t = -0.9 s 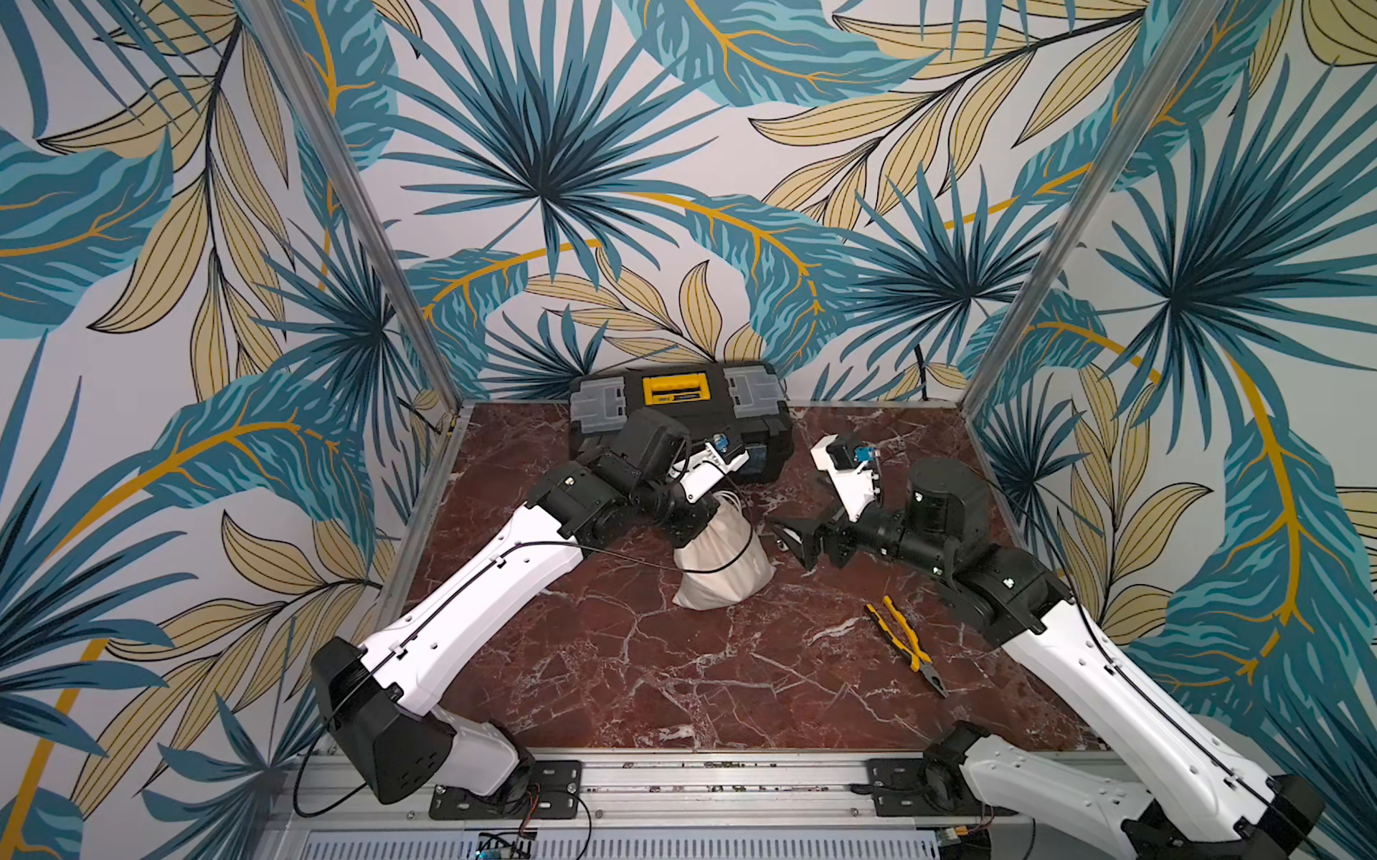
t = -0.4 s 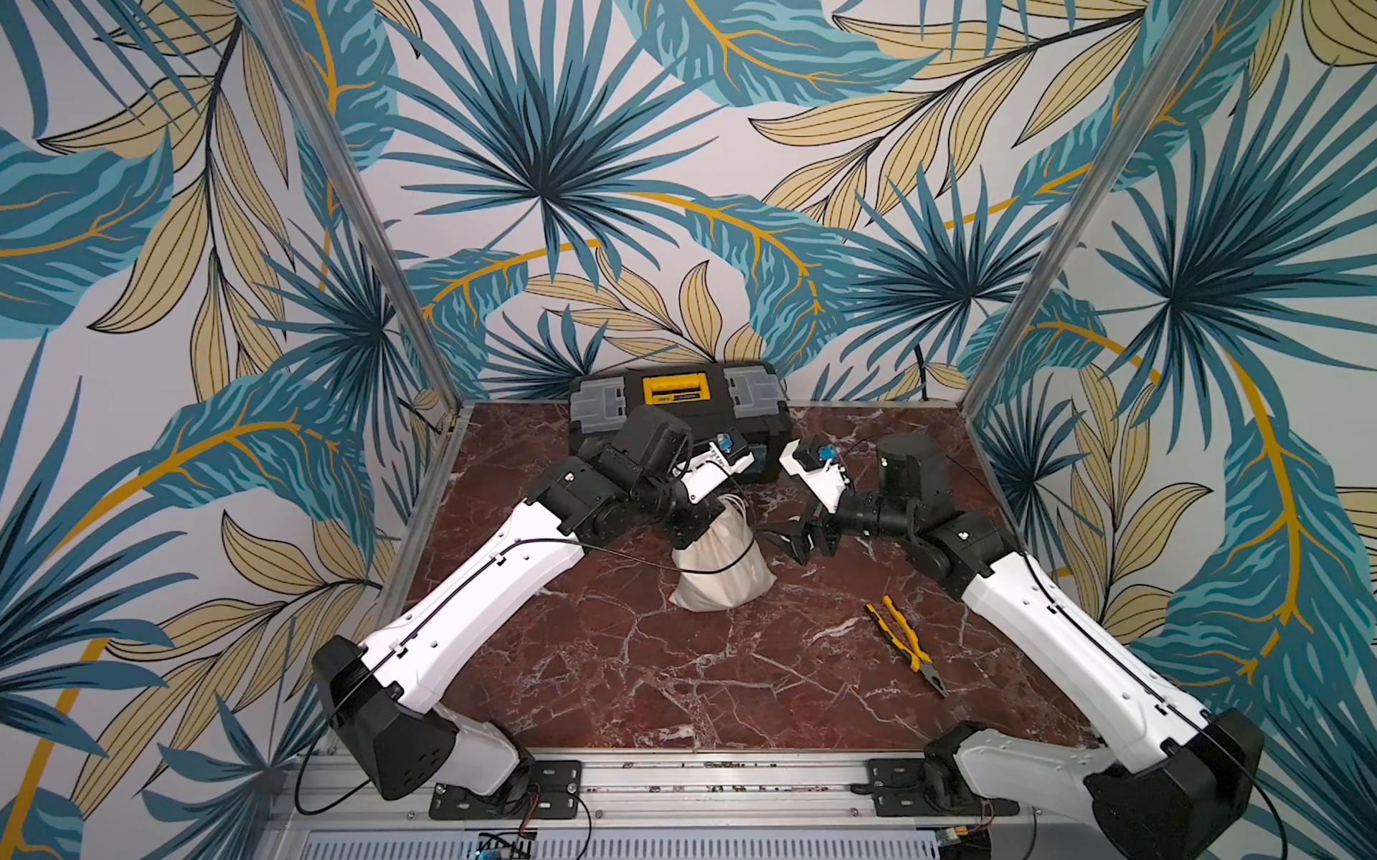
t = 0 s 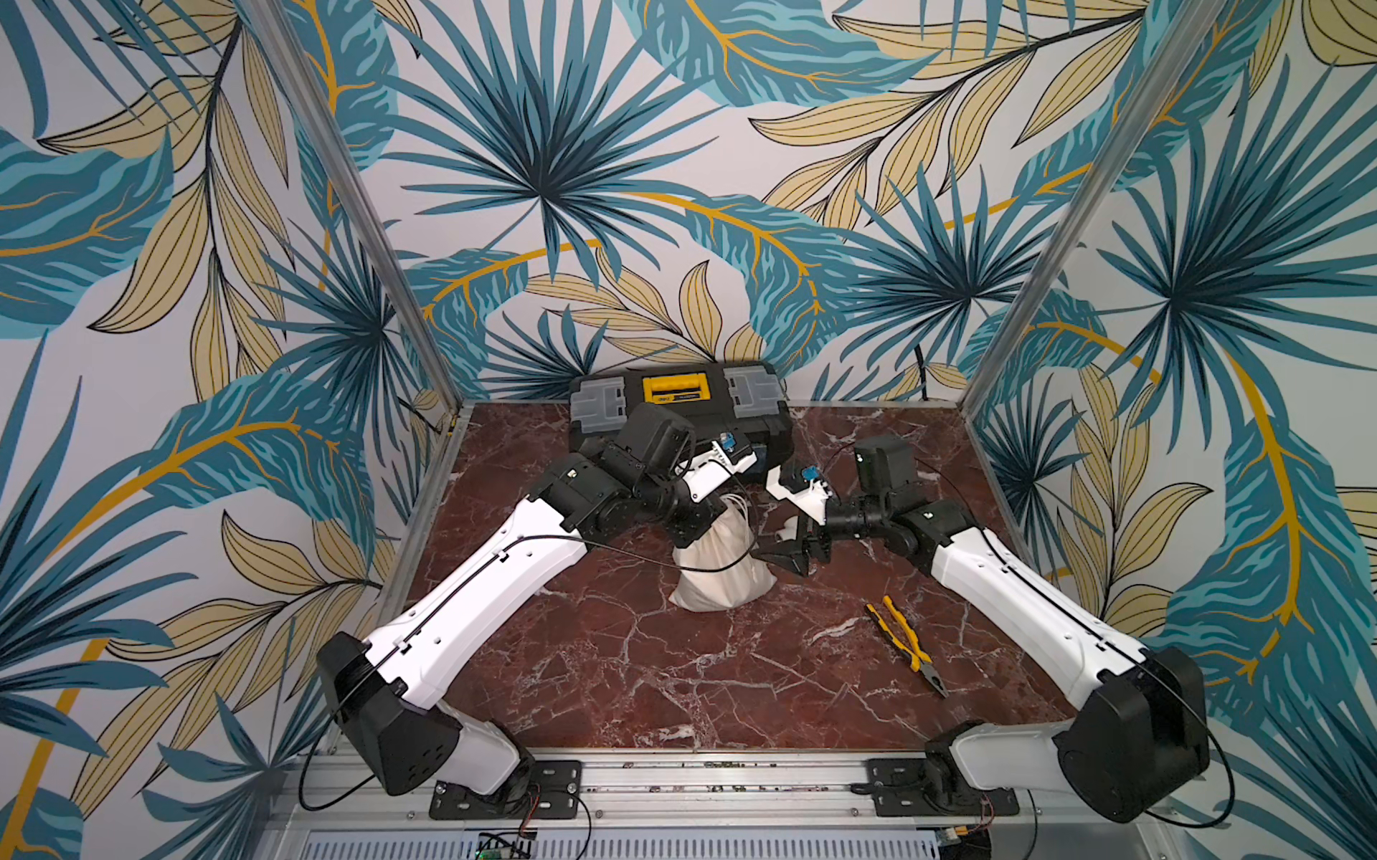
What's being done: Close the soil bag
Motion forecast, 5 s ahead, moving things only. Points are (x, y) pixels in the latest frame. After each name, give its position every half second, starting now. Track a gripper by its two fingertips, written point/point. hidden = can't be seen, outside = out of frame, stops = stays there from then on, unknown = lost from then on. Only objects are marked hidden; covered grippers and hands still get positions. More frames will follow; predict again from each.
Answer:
beige cloth soil bag: (721, 559) (721, 559) (721, 557) (721, 552) (717, 557) (741, 526) (771, 485) (799, 457) (825, 439) (845, 431) (843, 450)
robot's left gripper: (721, 505)/(724, 510) (721, 504)/(724, 509) (721, 502)/(724, 506) (730, 478)/(733, 482) (714, 484)/(717, 487) (696, 496)/(711, 505) (641, 450)/(693, 474) (606, 487)/(663, 500) (587, 490)/(646, 497) (576, 497)/(636, 503) (575, 509)/(634, 515)
robot's right gripper: (752, 553)/(760, 501) (749, 559)/(752, 507) (741, 561)/(739, 511) (728, 583)/(723, 535) (720, 549)/(720, 549) (733, 524)/(734, 523) (766, 470)/(767, 470) (845, 379)/(846, 379) (892, 363)/(893, 363) (858, 390)/(859, 390) (852, 431)/(853, 431)

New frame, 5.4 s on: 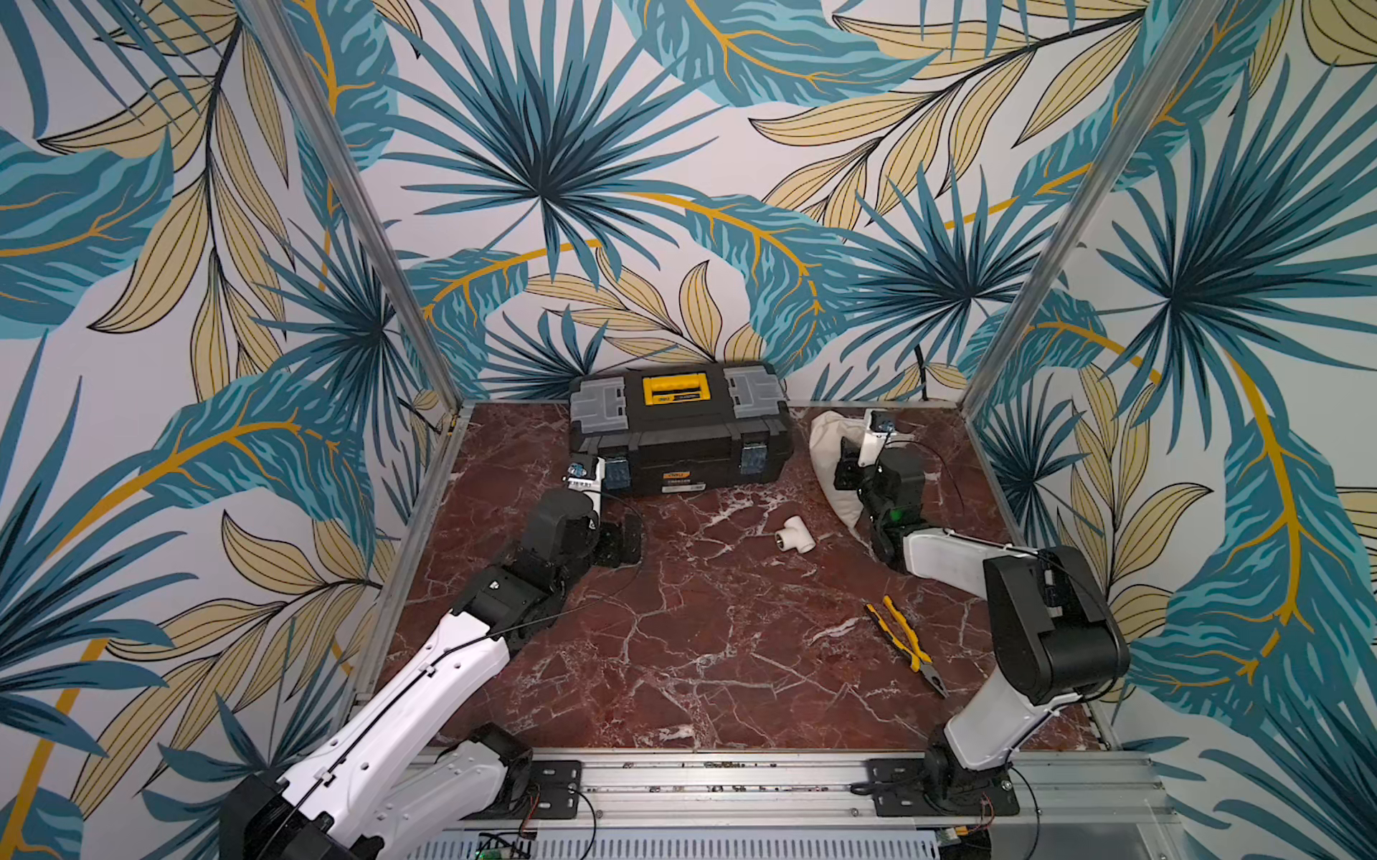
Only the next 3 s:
robot's left gripper: (581, 508)/(639, 514) (583, 506)/(641, 513) (574, 498)/(633, 503) (549, 477)/(610, 480) (523, 480)/(579, 477) (532, 484)/(584, 485) (524, 493)/(578, 496)
robot's right gripper: (845, 440)/(860, 440) (844, 446)/(882, 447) (859, 465)/(910, 468) (889, 456)/(943, 461) (897, 487)/(950, 491) (895, 507)/(948, 510) (893, 511)/(946, 513)

